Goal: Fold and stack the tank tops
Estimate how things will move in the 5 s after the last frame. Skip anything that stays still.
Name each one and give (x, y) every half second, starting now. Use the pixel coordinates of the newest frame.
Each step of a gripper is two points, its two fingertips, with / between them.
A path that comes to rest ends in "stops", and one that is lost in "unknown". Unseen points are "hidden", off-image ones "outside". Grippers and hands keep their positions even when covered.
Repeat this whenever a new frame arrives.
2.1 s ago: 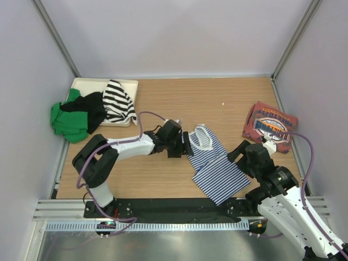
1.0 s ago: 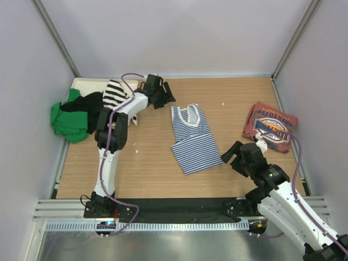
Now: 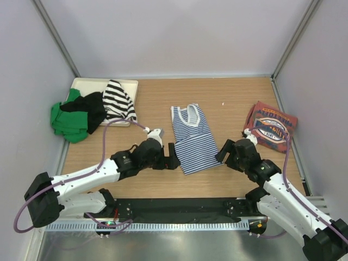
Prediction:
blue and white striped tank top: (195, 141) (195, 141) (194, 141) (195, 141) (196, 142) (195, 142) (194, 140) (192, 134) (191, 126) (189, 114) (188, 108)
robot's left gripper: (163, 162)/(180, 162) (169, 177)/(184, 177) (174, 177)/(185, 176) (176, 175)/(183, 175) (181, 175)/(183, 175) (188, 172)/(188, 172) (184, 158)/(184, 158) (181, 141)/(181, 141) (178, 124)/(178, 124) (175, 104)/(176, 104) (162, 105)/(170, 94)
robot's right gripper: (216, 156)/(229, 162) (219, 160)/(230, 165) (219, 162)/(222, 163) (217, 168)/(217, 168) (217, 169)/(217, 169) (218, 165)/(218, 165) (219, 152)/(219, 152) (214, 134)/(215, 134) (211, 116)/(211, 116) (205, 94)/(205, 95) (193, 92)/(204, 97)

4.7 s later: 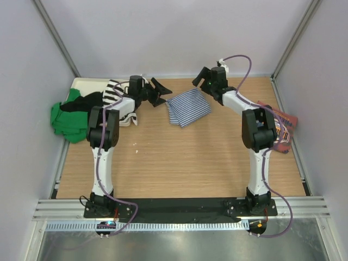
blue and white striped tank top: (188, 108) (188, 108) (188, 108) (188, 113) (190, 121) (191, 125) (191, 125) (191, 125) (187, 127) (182, 130) (179, 132)
robot's left gripper: (167, 101)/(172, 92) (162, 103)/(170, 93) (161, 117)/(173, 110) (158, 126)/(171, 121) (160, 134)/(174, 130) (165, 121)/(181, 119) (169, 123)/(183, 121) (173, 125)/(181, 123) (172, 129)/(173, 129) (165, 132)/(166, 132) (165, 134)/(165, 134)
robot's right gripper: (193, 82)/(205, 89) (196, 90)/(208, 95) (196, 103)/(207, 106) (197, 109)/(202, 112) (201, 130)/(208, 133) (204, 133)/(216, 139) (202, 128)/(209, 132) (202, 128)/(206, 132) (214, 125)/(227, 132) (240, 123)/(252, 127) (246, 132)/(249, 132)

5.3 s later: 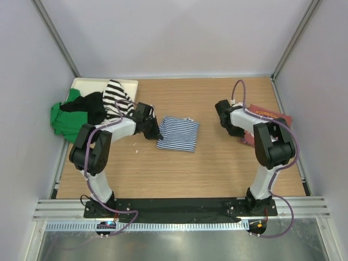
blue and white striped tank top: (178, 134) (170, 143) (167, 149) (167, 149) (166, 148) (168, 149) (173, 141) (192, 131) (216, 132) (233, 137) (234, 138)
red printed tank top: (265, 129) (233, 138) stops
robot's left gripper: (162, 138)/(163, 138) (153, 153)/(154, 153) (140, 154)/(154, 149) (146, 146)/(155, 142) (154, 145)/(156, 144) (160, 143)/(161, 143) (163, 135)/(163, 134) (177, 124)/(178, 124) (211, 123)/(211, 123) (226, 129)/(226, 129) (224, 131)/(227, 130)
robot's right gripper: (243, 136)/(243, 136) (205, 140)/(218, 140) (183, 148)/(197, 149) (177, 144)/(187, 146) (174, 144)/(180, 146) (177, 145)/(177, 145) (183, 135)/(183, 135) (200, 125)/(200, 125) (233, 127)/(233, 127) (248, 135)/(248, 135) (247, 132)/(257, 141)

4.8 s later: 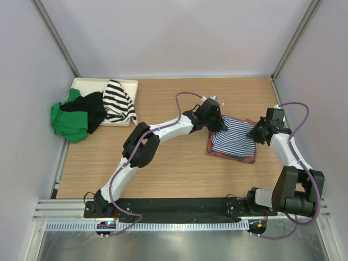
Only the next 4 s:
blue and white striped tank top: (234, 137) (234, 139) (234, 140) (234, 140) (233, 140) (233, 141) (238, 141) (252, 140) (265, 140)
red printed tank top: (233, 139) (233, 139) (233, 139) (233, 139) (233, 139) (233, 139) (238, 139) (250, 139) (261, 139)
robot's left gripper: (226, 129)/(227, 129) (213, 128)/(226, 125) (225, 121)/(229, 121) (221, 132)/(225, 131) (189, 120)/(208, 119) (145, 145)/(164, 144) (136, 148)/(155, 147) (134, 146)/(154, 146) (131, 149)/(151, 149)
robot's right gripper: (248, 135)/(250, 136) (254, 128)/(266, 139) (256, 133)/(256, 133) (257, 139)/(259, 141) (240, 125)/(251, 132) (208, 133)/(218, 135) (204, 141)/(210, 142) (228, 139)/(237, 141) (218, 136)/(236, 138)

